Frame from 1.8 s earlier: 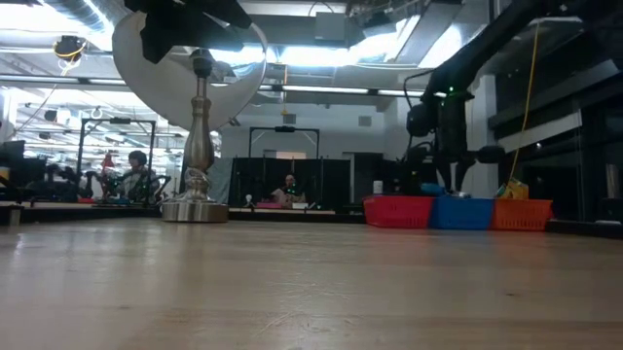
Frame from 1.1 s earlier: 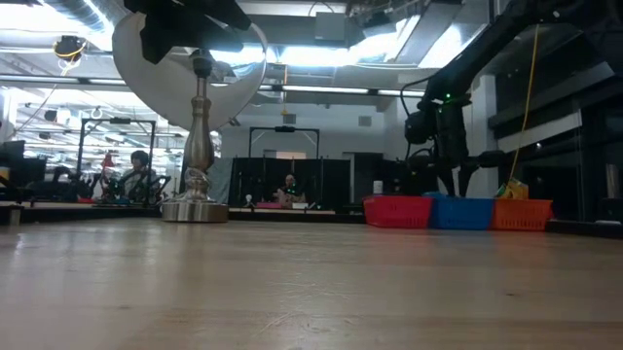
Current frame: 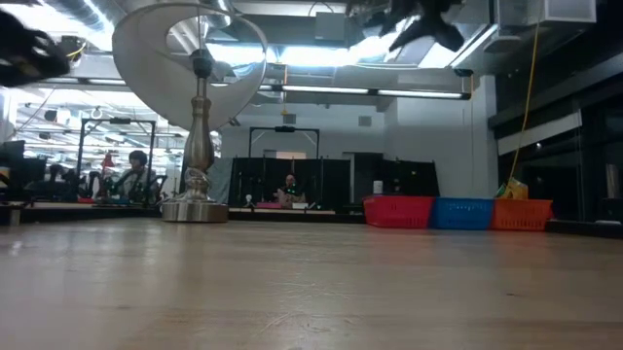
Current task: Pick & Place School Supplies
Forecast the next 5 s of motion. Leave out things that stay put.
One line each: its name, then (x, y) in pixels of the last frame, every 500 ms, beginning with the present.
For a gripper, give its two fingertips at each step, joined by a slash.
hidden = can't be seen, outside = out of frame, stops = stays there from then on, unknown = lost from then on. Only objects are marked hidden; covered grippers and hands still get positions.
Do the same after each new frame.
robot's left gripper: outside outside outside (307, 15)/(308, 9) (342, 8)/(343, 3) outside outside outside outside outside (349, 8)/outside
robot's right gripper: (380, 44)/(388, 54) (379, 17)/(389, 30) (381, 9)/(390, 23) outside outside outside outside outside outside outside outside

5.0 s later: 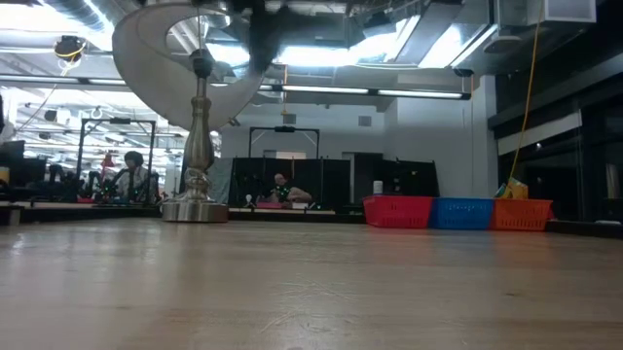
blue-handled scissors: hidden (445, 68) (451, 144) (449, 165) (447, 185) (445, 186) (446, 187) (446, 190) (445, 194) (443, 199) (443, 200)
robot's left gripper: (349, 8)/outside (150, 144)/(147, 129) (95, 153)/(91, 148) (75, 150)/(73, 148) (72, 145)/(70, 142) (73, 144)/(71, 142) (74, 142)/(72, 140) (65, 137)/(63, 135) (90, 128)/(88, 126) (262, 117)/(261, 114) (246, 47)/(245, 44)
robot's right gripper: outside (422, 67)/(424, 69) (440, 153)/(442, 153) (429, 185)/(431, 186) (433, 185)/(436, 186) (430, 185)/(432, 185) (433, 186)/(435, 187) (426, 186)/(440, 188) (380, 121)/(390, 127) (412, 28)/(420, 44) outside/(445, 9)

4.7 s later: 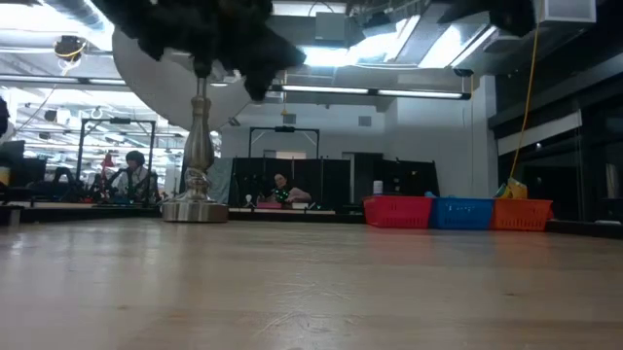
robot's left gripper: (308, 67)/(307, 64) (212, 59)/(210, 57) (160, 85)/(158, 83) (160, 88)/(158, 86) (161, 94)/(159, 92) stops
robot's right gripper: (429, 6)/(438, 25) outside/(446, 1) outside outside (487, 45)/(492, 69) (421, 29)/(414, 48) (481, 80)/(468, 95) (503, 77)/(490, 91) stops

